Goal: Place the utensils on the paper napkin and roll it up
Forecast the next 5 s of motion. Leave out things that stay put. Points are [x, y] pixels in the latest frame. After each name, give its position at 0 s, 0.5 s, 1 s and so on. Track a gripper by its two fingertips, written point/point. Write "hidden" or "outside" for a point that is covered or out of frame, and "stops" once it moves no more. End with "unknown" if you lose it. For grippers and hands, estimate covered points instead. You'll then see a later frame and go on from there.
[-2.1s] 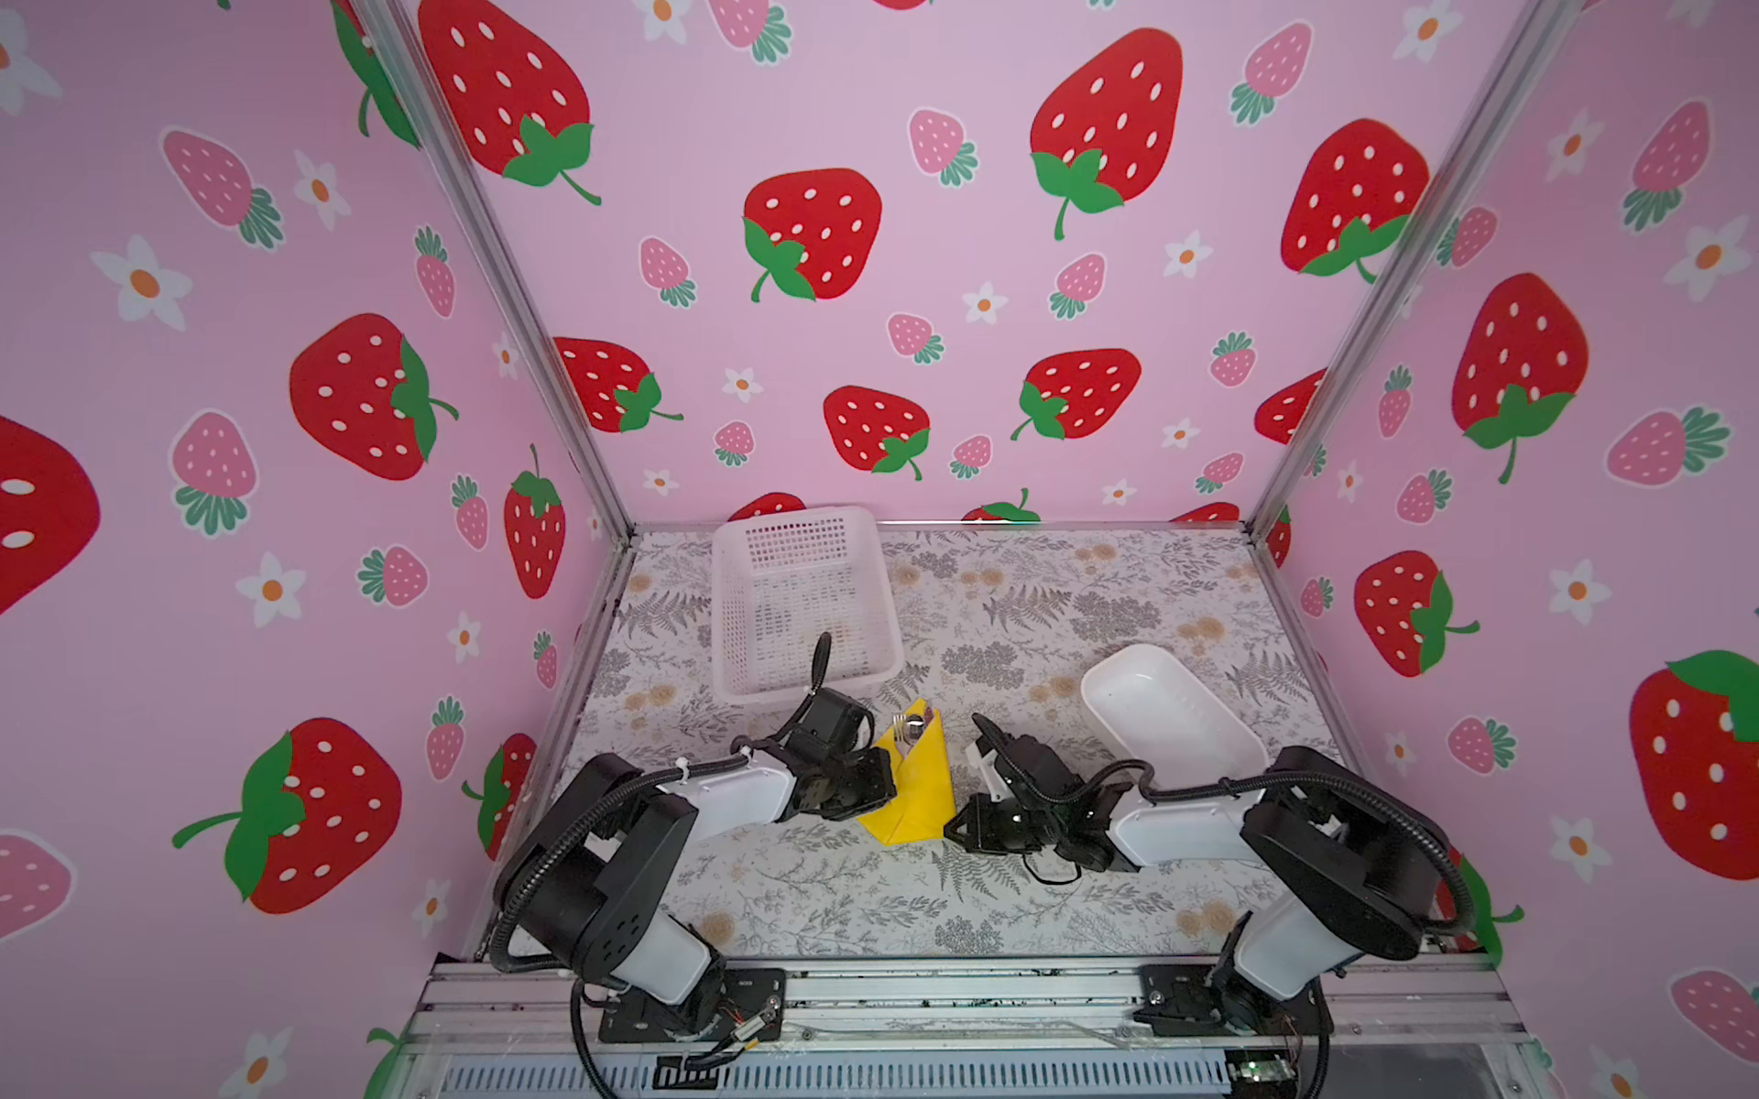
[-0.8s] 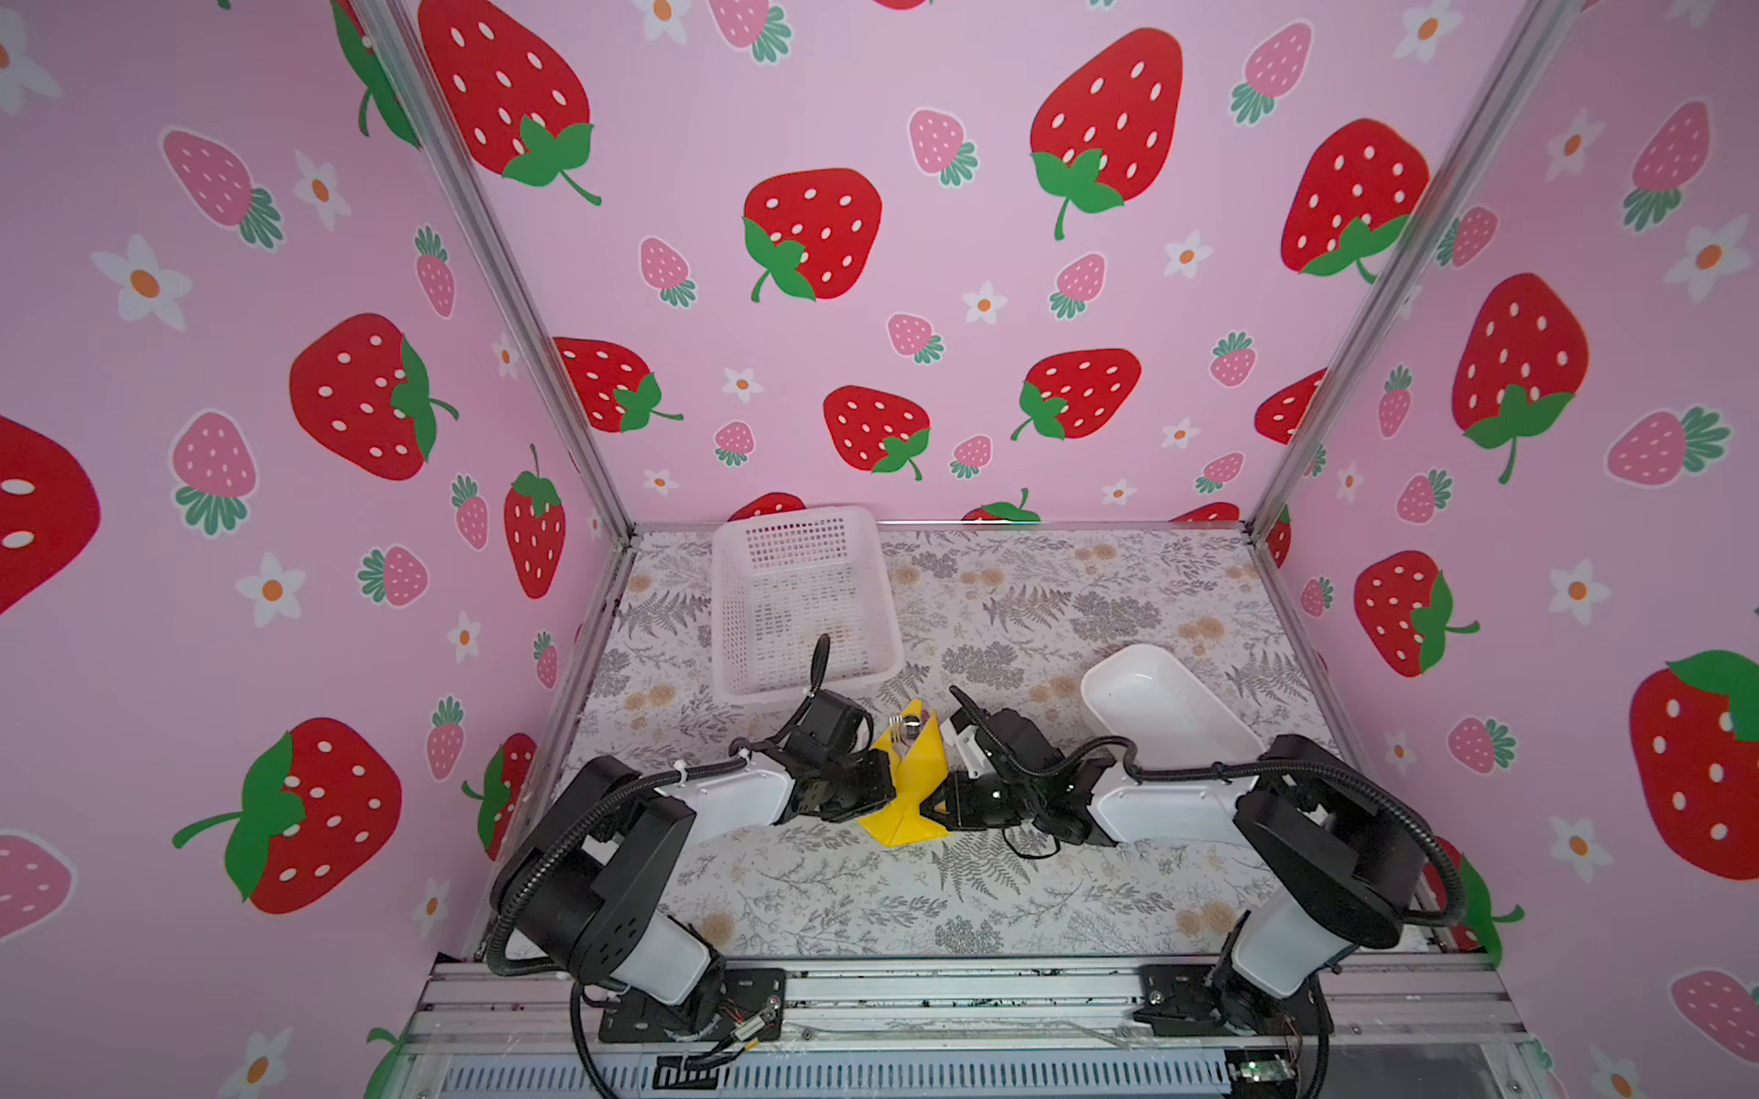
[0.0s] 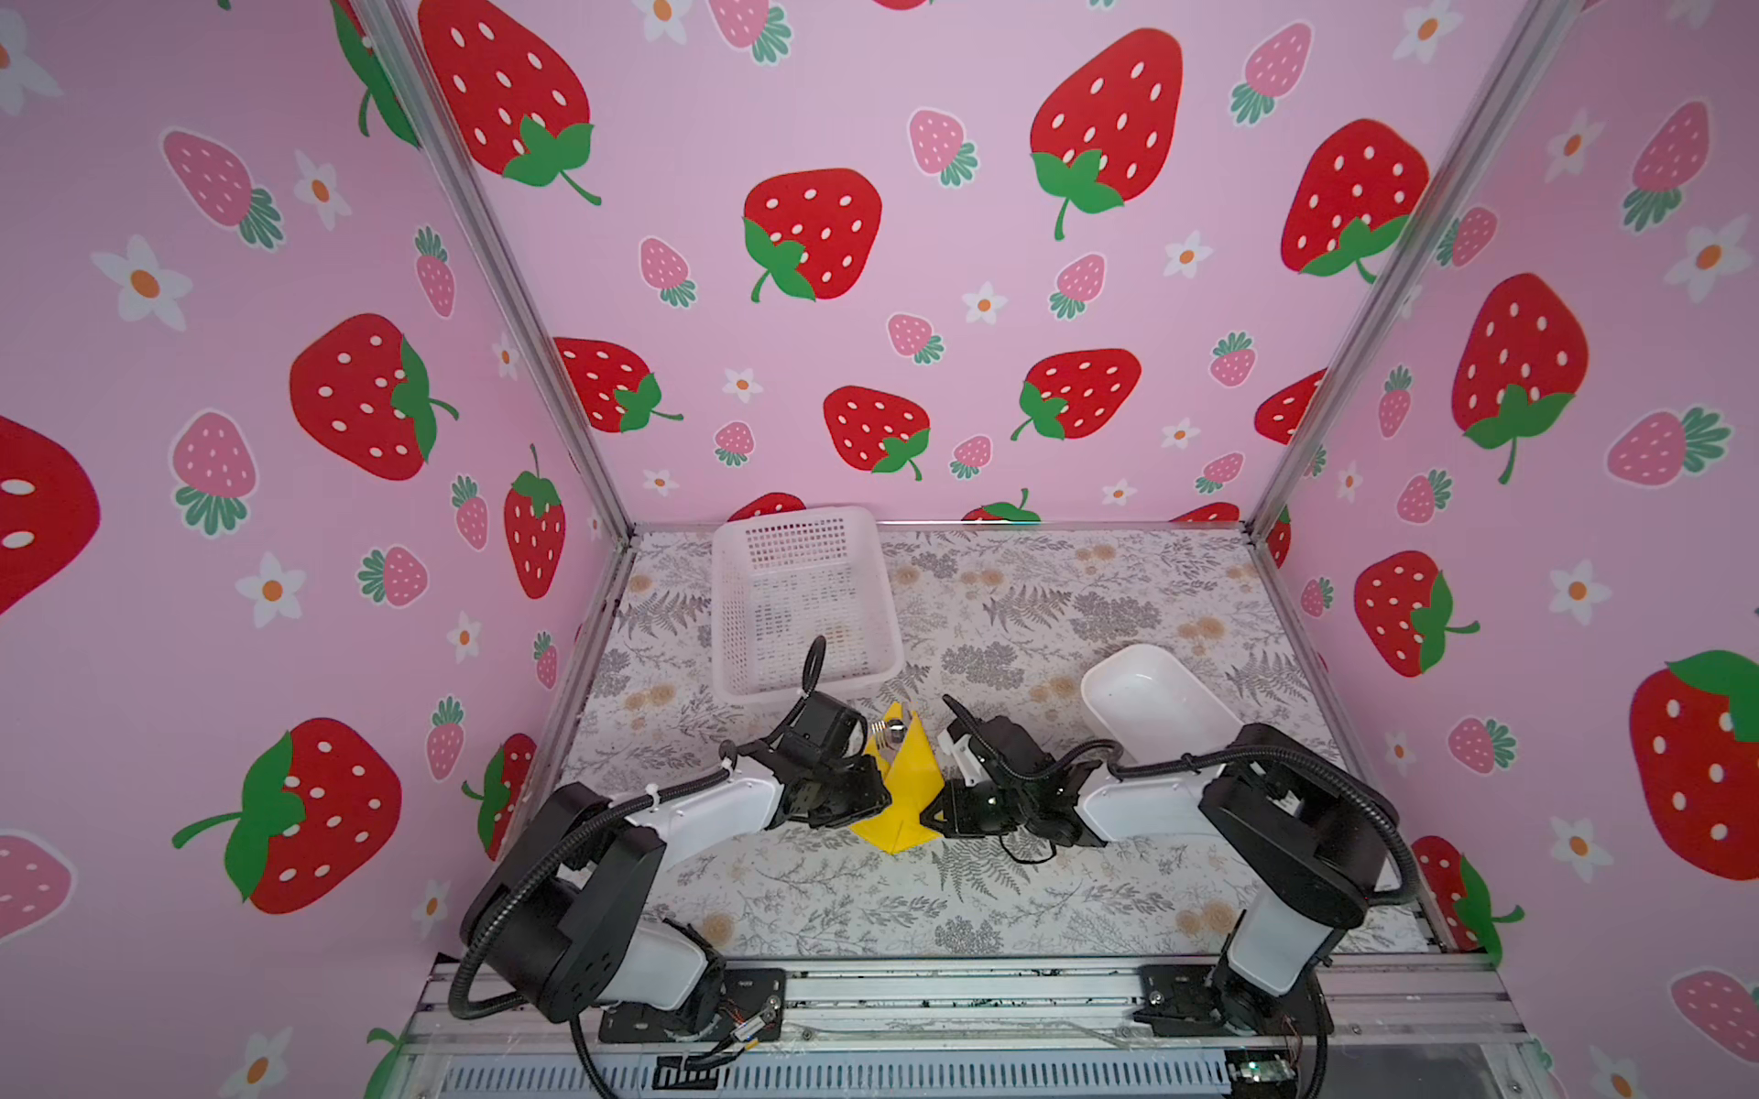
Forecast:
left gripper: [890, 800]/[885, 808] [871, 799]/[866, 810] [857, 805]/[852, 816] [853, 810]/[847, 821] [860, 797]/[855, 808] [880, 777]/[874, 786] [909, 768]/[903, 776] [917, 771]/[912, 780] [924, 764]/[919, 773] [941, 756]/[935, 766] [947, 756]/[941, 764]

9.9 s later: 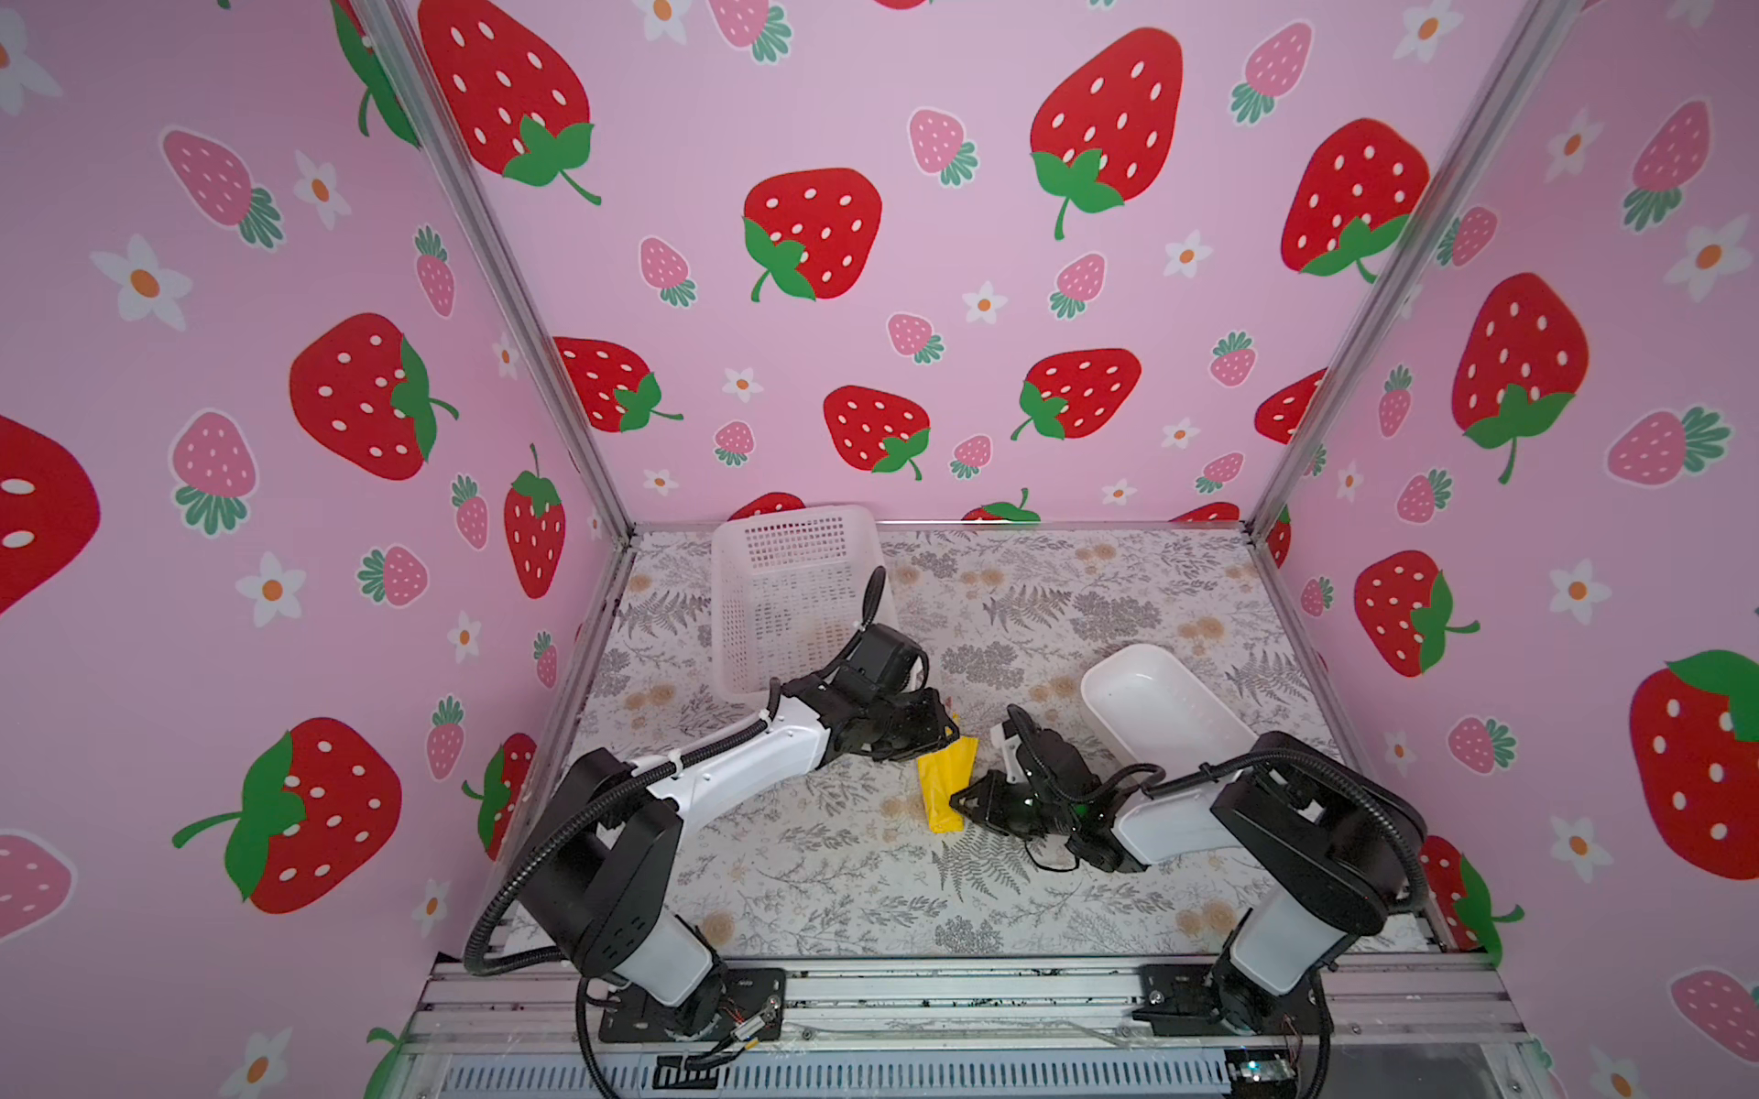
left gripper: [959, 731]/[951, 745] [943, 758]/[934, 769] [943, 772]/[934, 780] [947, 771]/[938, 780] [949, 768]/[941, 779] [940, 811]/[932, 825] [943, 819]/[935, 830] [951, 812]/[943, 824] stops

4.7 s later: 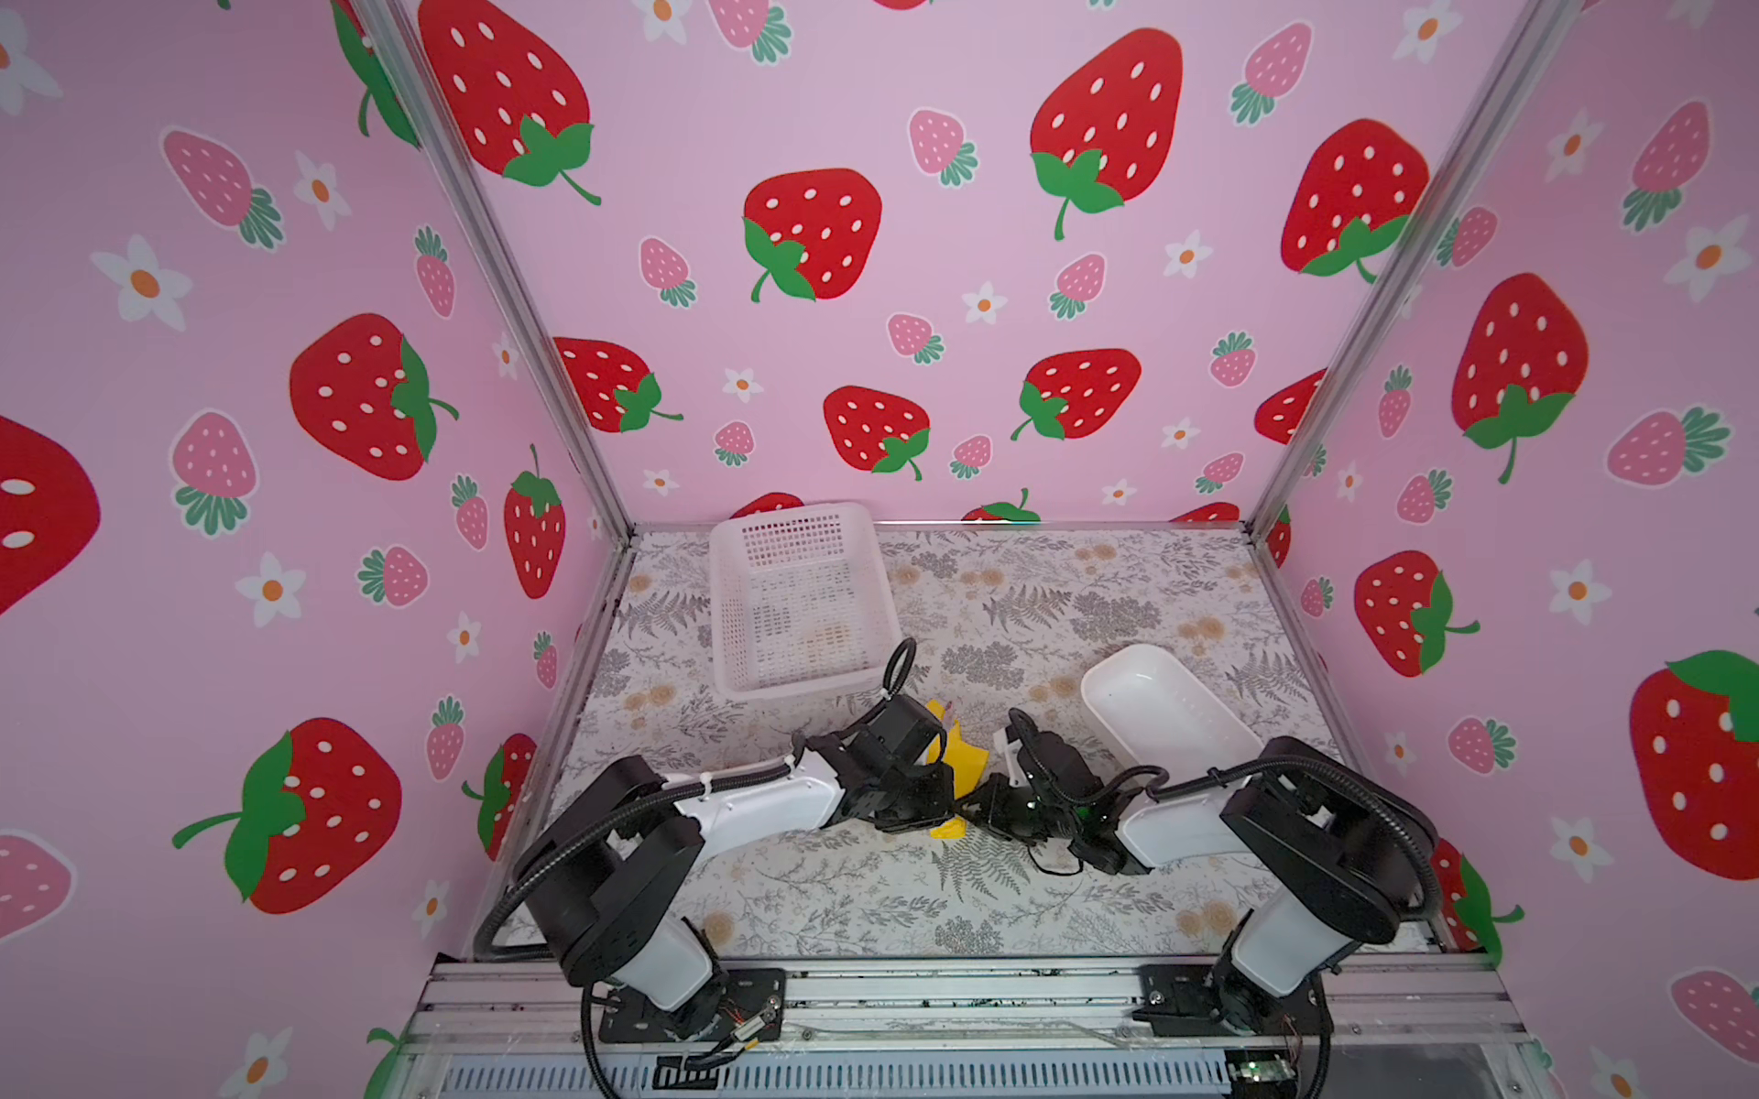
yellow paper napkin: [951, 775] [951, 775] [951, 775] [952, 784] [956, 799] stops
left gripper: [959, 805]/[951, 819] [949, 797]/[940, 810] [938, 788]/[930, 802] [925, 774]/[917, 789] [932, 769]/[923, 783] [958, 788]/[952, 799] stops

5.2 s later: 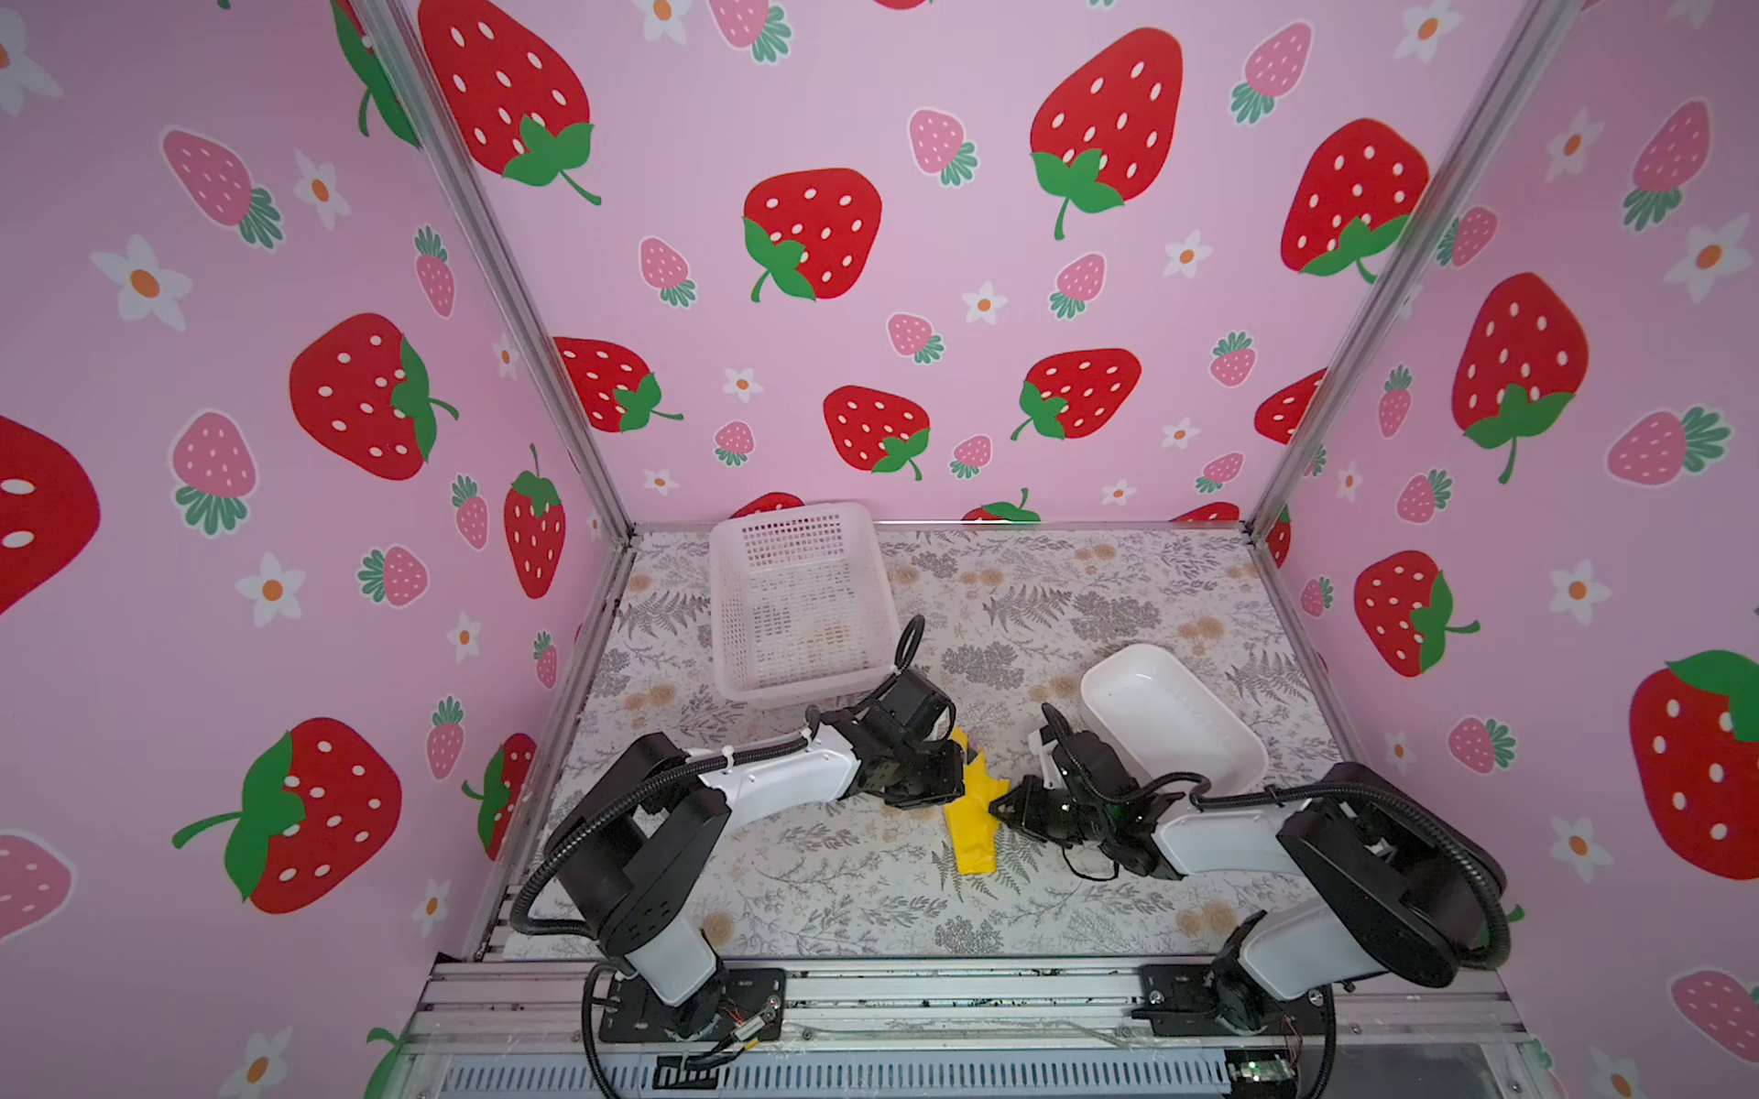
left gripper: [965, 789]/[959, 800] [976, 794]/[967, 805] [976, 800]/[970, 811] [976, 800]/[970, 811] [976, 794]/[970, 805] [975, 765]/[967, 800] [973, 783]/[967, 813] [973, 781]/[967, 813] [958, 761]/[953, 798] [927, 774]/[920, 804] [909, 777]/[901, 800]

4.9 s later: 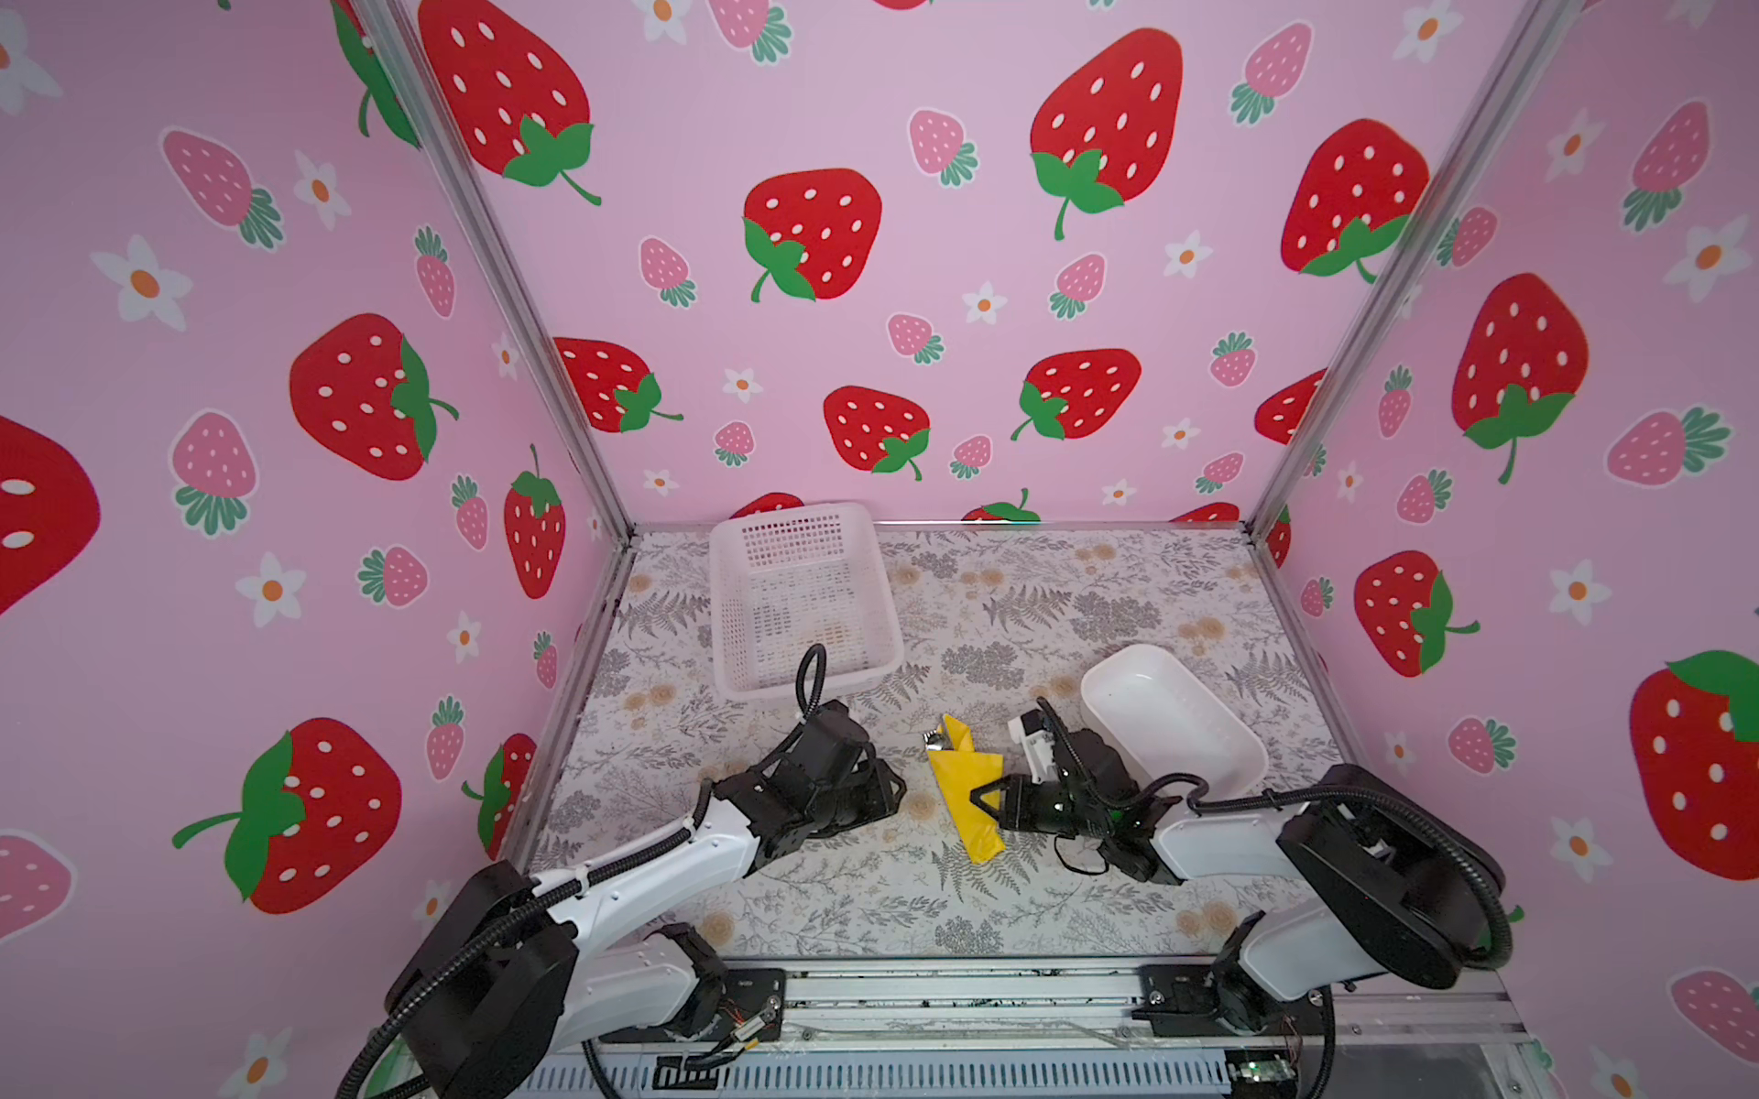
yellow paper napkin: [967, 791] [966, 773] [963, 748] [956, 705] [956, 700] [956, 695] [956, 692] [954, 688] [954, 689] [949, 690] [939, 687]
metal spoon: [959, 786] [956, 769] [952, 745] [943, 700] [942, 694] [940, 689] [940, 683] [938, 679] [937, 679] [933, 679] [923, 679]
left gripper: [904, 783]/[896, 808] [923, 762]/[916, 777] [941, 739]/[935, 747] [954, 708]/[949, 719] [956, 682]/[954, 693] [957, 675]/[954, 684] [960, 674]/[957, 682] [964, 675]/[961, 684] [965, 676]/[962, 684] [960, 676]/[957, 684] [950, 678]/[948, 686]
right gripper: [970, 791]/[973, 800] [966, 776]/[968, 784] [960, 754]/[963, 762] [954, 713]/[956, 721] [954, 708]/[957, 716] [956, 703]/[959, 711] [956, 700]/[959, 708] [956, 698]/[959, 707] [956, 698]/[959, 706] [961, 696]/[964, 704] [984, 678]/[987, 686]

